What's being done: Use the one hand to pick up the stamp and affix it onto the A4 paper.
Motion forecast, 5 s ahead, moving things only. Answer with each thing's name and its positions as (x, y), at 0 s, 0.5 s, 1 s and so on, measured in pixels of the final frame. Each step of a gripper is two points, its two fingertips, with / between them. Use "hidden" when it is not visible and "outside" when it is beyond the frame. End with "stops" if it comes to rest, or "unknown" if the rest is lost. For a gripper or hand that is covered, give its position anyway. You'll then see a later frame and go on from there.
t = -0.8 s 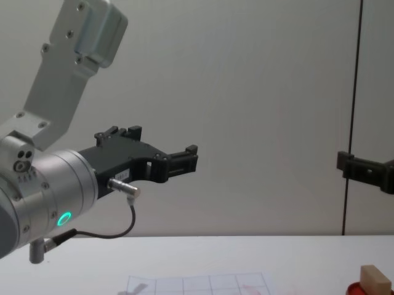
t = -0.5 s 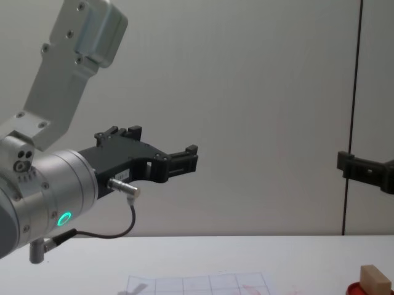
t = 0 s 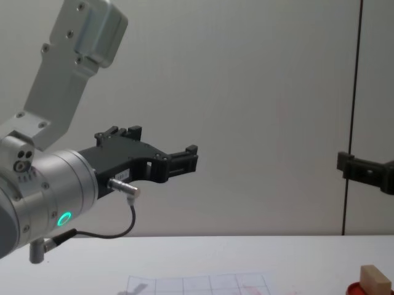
wooden stamp: (375, 283) (375, 283) (375, 283) (375, 283) (375, 283) (375, 283) (378, 284) (379, 289) (375, 286) (338, 246) (286, 269)
red round ink pad: (371, 293) (371, 293) (371, 293) (371, 293) (371, 293) (371, 293) (373, 294) (374, 294) (371, 294) (361, 292) hidden
robot's right gripper: (343, 153)/outside (339, 180)/outside (330, 222)/(387, 219) (331, 248)/(388, 246) (337, 261)/(393, 260) (357, 271)/(392, 270) (372, 273)/(385, 273) (372, 283)/(385, 283) (369, 283)/(382, 283) (334, 231)/(347, 230) (265, 242)/(277, 240)

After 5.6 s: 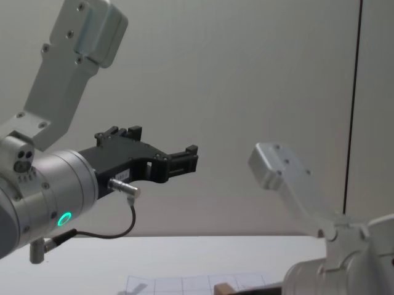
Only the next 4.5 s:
wooden stamp: (227, 294) (219, 294) hidden (219, 294) (239, 255) (288, 239) (316, 248) (336, 261) (350, 274) (352, 280)
robot's right gripper: (223, 292)/(235, 289) outside outside outside (231, 246)/(244, 242) (282, 232)/(295, 229) (327, 246)/(340, 244) (340, 260)/(352, 258) (344, 266)/(363, 263) (342, 262)/(386, 255)

